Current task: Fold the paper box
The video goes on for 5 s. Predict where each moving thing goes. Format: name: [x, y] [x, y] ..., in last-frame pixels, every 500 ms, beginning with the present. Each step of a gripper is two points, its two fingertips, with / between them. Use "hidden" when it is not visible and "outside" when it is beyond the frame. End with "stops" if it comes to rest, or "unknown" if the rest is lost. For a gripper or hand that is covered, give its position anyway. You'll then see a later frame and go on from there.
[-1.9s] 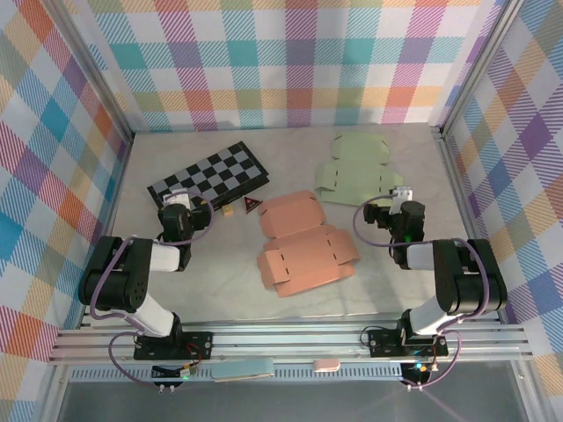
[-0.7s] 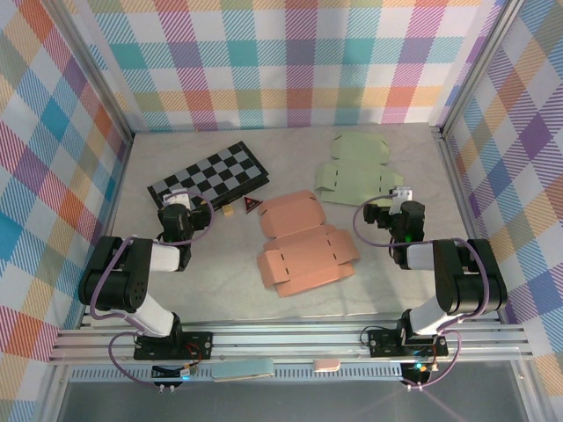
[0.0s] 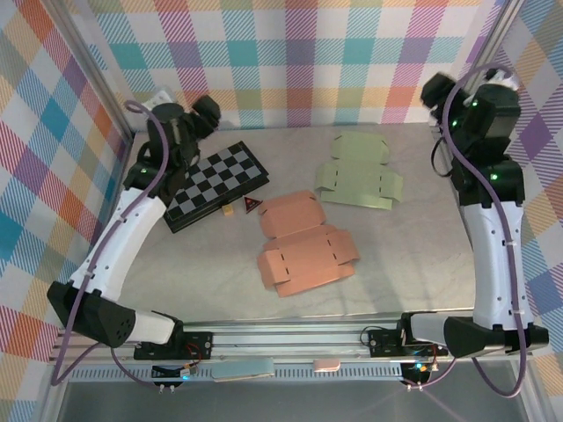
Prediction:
salmon pink paper box: [304, 245] [304, 245] [304, 245] [304, 245] [306, 246] [306, 246] [306, 245] [305, 243] [306, 237] [308, 222] [308, 210]
robot's left gripper: [191, 120]/[211, 104] [255, 241]/[267, 235] [250, 245]/[264, 242] [264, 244]/[274, 240] [287, 244]/[297, 239] [261, 244]/[274, 242] [260, 249]/[272, 247] [262, 246]/[274, 243] [263, 242]/[275, 239] [291, 227]/[306, 238] [302, 227]/[314, 247]
robot's right gripper: [434, 81]/[458, 100] [341, 248]/[356, 262] [337, 259]/[350, 276] [338, 268]/[346, 288] [349, 248]/[355, 268] [356, 236]/[363, 254] [353, 244]/[356, 262] [349, 245]/[351, 256] [354, 240]/[354, 240] [359, 200]/[359, 200] [359, 205]/[359, 205]

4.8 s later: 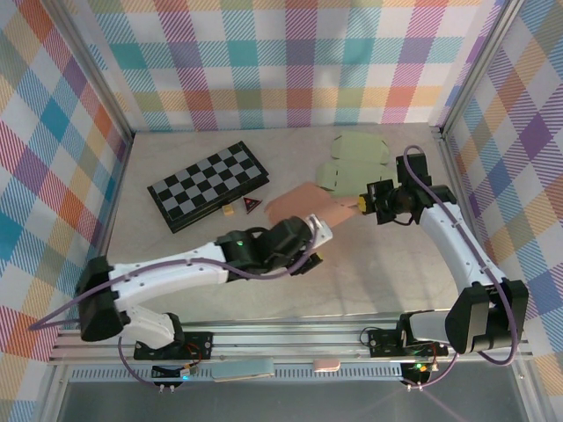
salmon pink paper box: [310, 214] [307, 205] [304, 195] [301, 186] [300, 215] [304, 219] [308, 223] [308, 222] [308, 221] [310, 216] [311, 215]
robot's left gripper: [303, 232]/[316, 253] [312, 224]/[313, 226] [311, 172]/[312, 172] [282, 179]/[283, 180] [280, 194]/[281, 195] [286, 196]/[286, 197] [290, 201]/[290, 201] [291, 199]/[292, 199] [277, 194]/[292, 206] [264, 206]/[286, 214] [263, 205]/[276, 209]
robot's right gripper: [359, 203]/[359, 203] [360, 204]/[360, 204] [403, 115]/[413, 147] [391, 144]/[407, 169] [324, 173]/[335, 195] [307, 168]/[311, 182] [305, 175]/[308, 183] [306, 180]/[308, 185] [314, 178]/[314, 178] [318, 177]/[318, 177] [320, 175]/[320, 175]

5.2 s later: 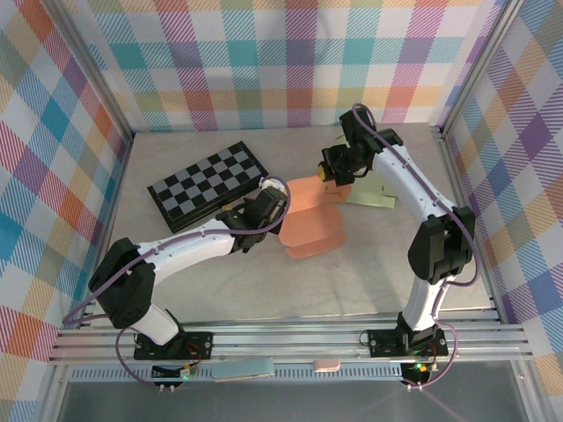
salmon pink paper box: [311, 215] [318, 220] [321, 227] [320, 233] [317, 238] [314, 238] [314, 236] stops
robot's left gripper: [268, 207]/[271, 207] [270, 215]/[270, 215] [271, 226]/[272, 226] [270, 227]/[270, 227] [267, 229]/[268, 229] [266, 227]/[267, 227] [266, 226]/[266, 226] [253, 216]/[264, 214] [271, 189]/[279, 180] [281, 203]/[289, 193] [284, 207]/[291, 197]
robot's right gripper: [321, 175]/[321, 175] [319, 159]/[327, 179] [303, 171]/[311, 190] [302, 186]/[307, 198] [306, 199]/[309, 205] [303, 191]/[306, 197] [305, 195]/[306, 197] stops

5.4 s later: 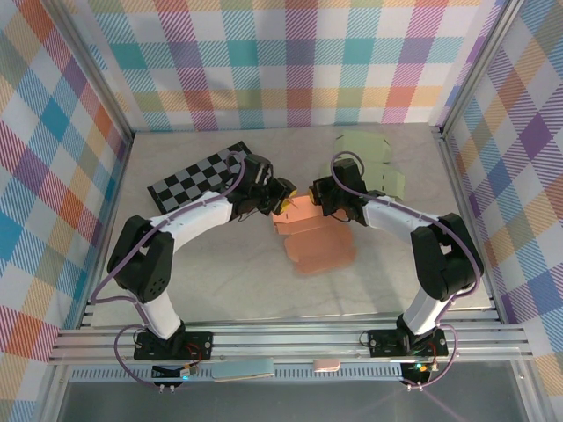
salmon pink paper box: [314, 232] [312, 234] [307, 229] [307, 230] [308, 230] [309, 230] [310, 229] [309, 228] [308, 226] stops
robot's left gripper: [289, 202]/[295, 192] [232, 197]/[237, 188] [239, 220]/[242, 218] [251, 223]/[255, 221] [259, 231]/[265, 231] [267, 232]/[273, 233] [271, 230]/[278, 231] [274, 226]/[281, 227] [274, 222]/[281, 223] [274, 219]/[280, 219] [274, 217]/[281, 217]
robot's right gripper: [309, 192]/[309, 192] [305, 194]/[305, 194] [298, 192]/[298, 192] [296, 198]/[296, 198] [295, 199]/[295, 199] [295, 198]/[295, 198] [295, 197]/[295, 197] [295, 196]/[295, 196] stops

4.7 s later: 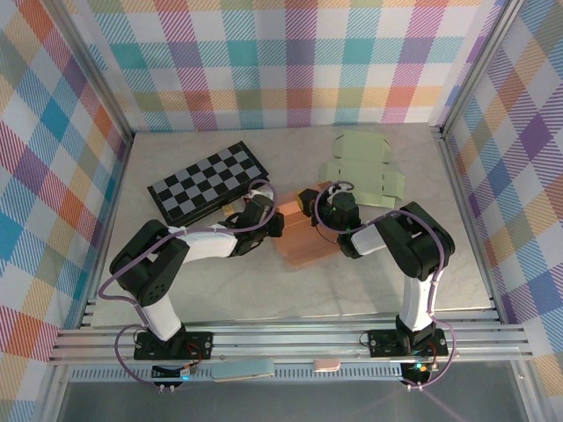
salmon pink paper box: [306, 225] [306, 223] [306, 223] [306, 222] [303, 220] [296, 206] [298, 192] stops
robot's left gripper: [275, 218]/[280, 218] [275, 216]/[281, 216] [277, 213]/[279, 213] [276, 214]/[279, 214] [273, 214]/[274, 214] [261, 201]/[262, 201] [263, 191]/[265, 191] stops
robot's right gripper: [297, 194]/[297, 194] [297, 193]/[298, 193] [299, 191]/[299, 191] [299, 191]/[299, 191] [299, 192]/[301, 204] [313, 138]/[324, 154] [310, 167]/[322, 177] [315, 169]/[327, 176] stops

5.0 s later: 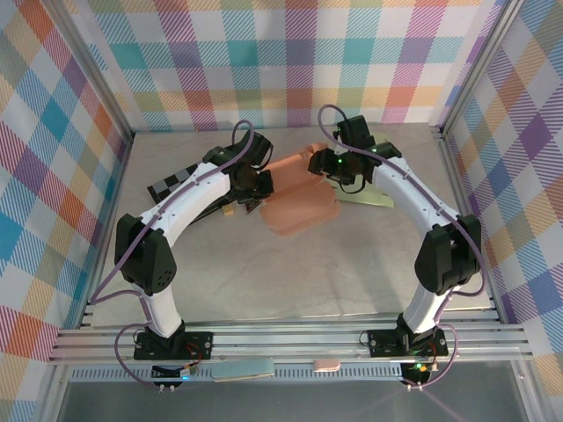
salmon pink paper box: [299, 191] [299, 192] [300, 193] [300, 193] [300, 194] [300, 194] [301, 194] [284, 178] [290, 174] [294, 173] [295, 173]
robot's left gripper: [262, 195]/[263, 195] [263, 196]/[265, 195] [265, 196]/[266, 196] [265, 196]/[266, 196] [265, 196]/[266, 196] [265, 196]/[266, 196] [266, 194]/[267, 194] [256, 180]/[257, 180] [269, 176]/[270, 176] [272, 179]/[273, 179] [272, 180]/[273, 180]
robot's right gripper: [313, 168]/[328, 174] [315, 171]/[330, 176] [302, 174]/[313, 177] [309, 163]/[314, 164] [314, 143]/[314, 143] [316, 154]/[316, 154] [313, 156]/[313, 156] [358, 137]/[365, 142] [340, 147]/[347, 152] [332, 148]/[338, 152] [327, 150]/[332, 153]

